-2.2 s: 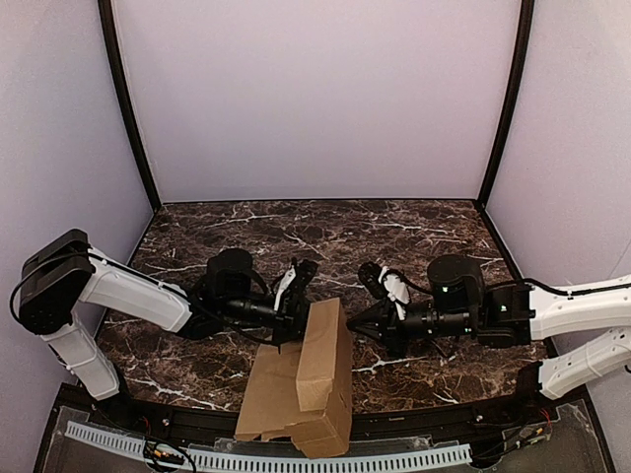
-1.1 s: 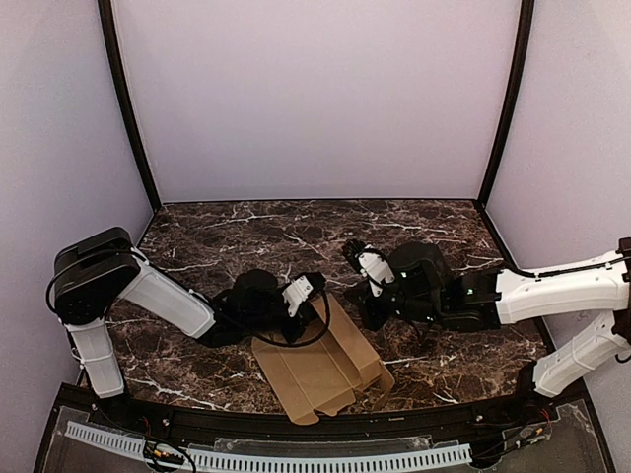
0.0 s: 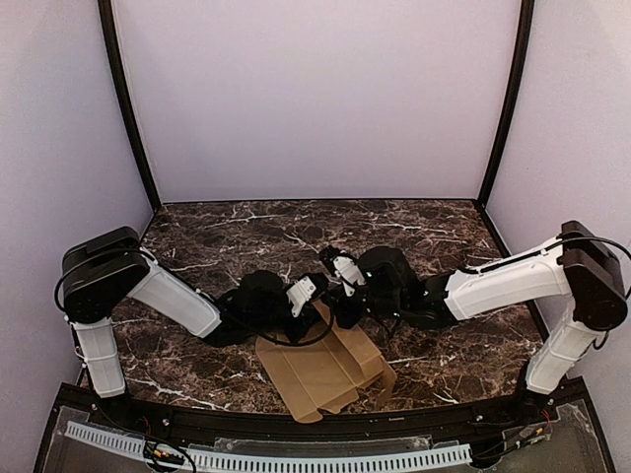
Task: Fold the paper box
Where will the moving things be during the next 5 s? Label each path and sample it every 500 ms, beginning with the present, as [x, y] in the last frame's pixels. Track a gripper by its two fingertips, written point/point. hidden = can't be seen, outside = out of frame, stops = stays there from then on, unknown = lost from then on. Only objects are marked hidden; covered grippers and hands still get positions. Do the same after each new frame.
brown cardboard box: [323, 360] [324, 357] [325, 353] [321, 339] [314, 325] [304, 320] [298, 317] [297, 316] [299, 312] [301, 303] [301, 291]
robot's left gripper: [321, 309]/[325, 315] [323, 312]/[324, 313] [319, 307]/[320, 309] [300, 298]/[301, 299] [282, 293]/[284, 293] [270, 297]/[272, 297] [259, 297]/[260, 297] [258, 296]/[260, 296] [265, 296]/[266, 296] [265, 288]/[267, 288] [263, 273]/[264, 272]
robot's right gripper: [323, 298]/[323, 297] [321, 299]/[321, 299] [330, 287]/[336, 283] [356, 285]/[368, 277] [373, 299]/[373, 299] [360, 289]/[360, 289] [353, 280]/[354, 279] [340, 280]/[341, 280] [332, 276]/[332, 276] [334, 269]/[334, 269] [344, 262]/[344, 261]

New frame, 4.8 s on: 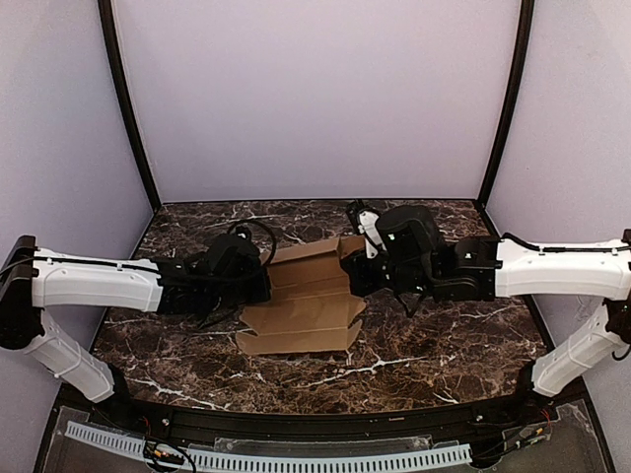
brown cardboard box: [302, 297] [301, 285] [300, 277] [303, 271] [303, 270] [302, 276] [298, 284] [295, 291] [295, 302] [293, 306] [289, 306]
robot's left gripper: [265, 280]/[266, 280] [261, 271]/[262, 271] [271, 270]/[272, 270] [282, 268]/[282, 268] [284, 270]/[284, 270] [279, 273]/[280, 272] [272, 274]/[273, 273] [264, 272]/[265, 272] [268, 272]/[269, 272] stops
robot's right gripper: [341, 264]/[342, 264] [351, 265]/[352, 265] [375, 280]/[375, 280] [363, 267]/[363, 267] [344, 252]/[344, 252] [334, 257]/[335, 257] [351, 267]/[351, 266] [382, 296]/[389, 282] [379, 294]/[388, 277] [361, 298]/[371, 280] [347, 294]/[358, 278]

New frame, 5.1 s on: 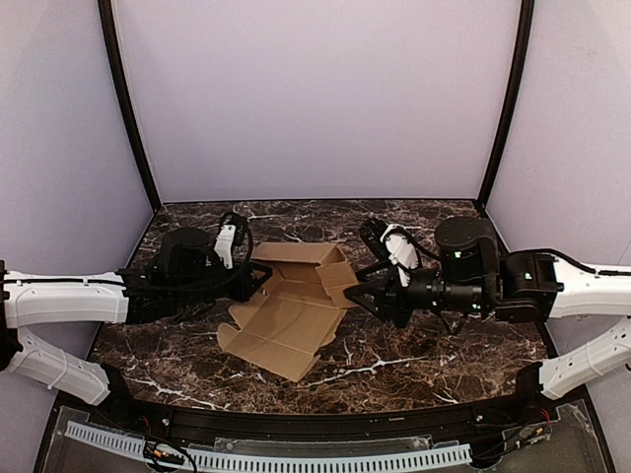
robot's left gripper: [270, 272]/[271, 272] [264, 272]/[265, 272] [256, 273]/[257, 273] [249, 275]/[251, 275] [247, 279]/[249, 279] [249, 282]/[250, 282] [250, 283]/[251, 283] [250, 284]/[255, 284] [250, 289]/[264, 289] [254, 290]/[256, 290] [253, 289]/[254, 289]
robot's right gripper: [345, 293]/[356, 277] [335, 288]/[349, 273] [318, 277]/[337, 263] [315, 272]/[332, 260] [318, 264]/[330, 258] [326, 256]/[329, 255] [325, 253]/[327, 252] [325, 252]/[327, 251] [326, 253]/[328, 253] [329, 260]/[331, 259] [320, 269]/[332, 264]

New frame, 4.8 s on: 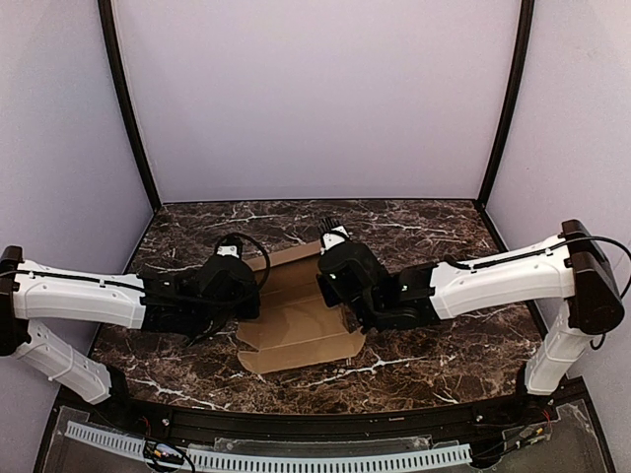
brown cardboard box: [297, 307] [297, 310] [300, 313] [309, 338] [319, 358] [325, 366] [324, 371] [323, 372] [323, 372] [323, 375] [322, 378]
robot's left gripper: [253, 290]/[255, 290] [254, 288]/[255, 288] [262, 281]/[263, 281] [284, 284]/[286, 285] [320, 313]/[320, 314] [332, 317]/[332, 318] [331, 322]/[332, 324] [333, 318]/[335, 323] [335, 323]/[335, 324] [336, 325]/[337, 326] [339, 332]/[340, 333]
robot's right gripper: [329, 263]/[331, 263] [314, 273]/[335, 264] [321, 286]/[351, 269] [341, 291]/[368, 261] [354, 272]/[355, 271] [341, 288]/[341, 287] [335, 305]/[335, 305] [333, 307]/[333, 307] [333, 307]/[333, 307] [339, 305]/[347, 300] [370, 316]/[371, 316]

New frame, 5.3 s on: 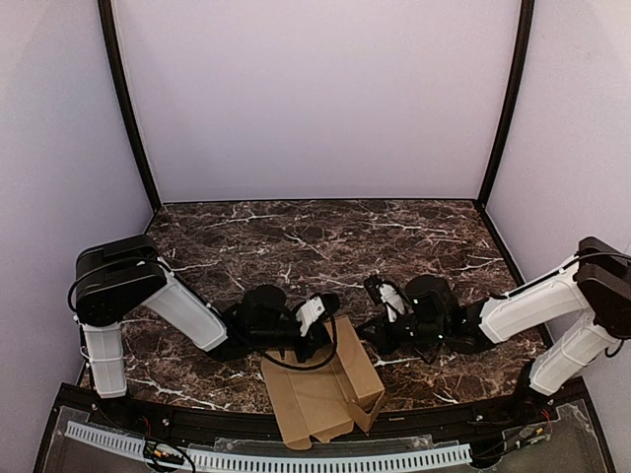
brown cardboard box: [321, 380] [317, 383] [316, 374] [315, 365] [314, 356] [313, 348] [313, 339] [310, 339] [310, 336] [314, 335] [316, 336]
robot's left gripper: [341, 334]/[342, 336] [340, 338]/[340, 340] [338, 337]/[339, 339] [328, 326]/[329, 328] [308, 307]/[309, 308] [289, 306]/[290, 306] [284, 306]/[286, 306] [282, 307]/[284, 307] [279, 306]/[281, 307] [277, 307]/[283, 308] [276, 309]/[290, 311]
robot's right gripper: [356, 331]/[357, 331] [346, 339]/[346, 339] [344, 342]/[344, 342] [347, 344]/[347, 343] [369, 314]/[372, 313] [374, 318]/[393, 308] [368, 327]/[388, 314] [352, 333]/[366, 320] [342, 322]/[357, 314] [341, 313]/[357, 307] [342, 310]/[357, 305]

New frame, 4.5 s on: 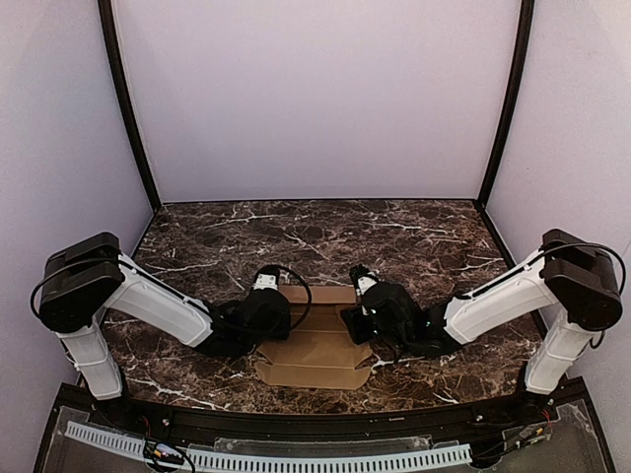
brown cardboard box: [314, 335] [316, 336] [317, 337] [319, 337] [322, 340] [329, 355] [332, 373] stops
robot's left gripper: [277, 307]/[284, 308] [276, 309]/[290, 311] [268, 310]/[286, 313] [272, 316]/[296, 323] [264, 314]/[300, 328] [256, 305]/[288, 327] [282, 290]/[304, 309] [307, 303]/[316, 310] [316, 308]/[325, 315] [317, 315]/[324, 321] [317, 316]/[324, 321]
robot's right gripper: [341, 313]/[357, 307] [342, 310]/[357, 306] [343, 307]/[349, 305] [347, 304]/[348, 304] [342, 298]/[343, 297] [340, 307]/[341, 307] [329, 323]/[330, 322] [327, 323]/[328, 322] [327, 324]/[328, 323] stops

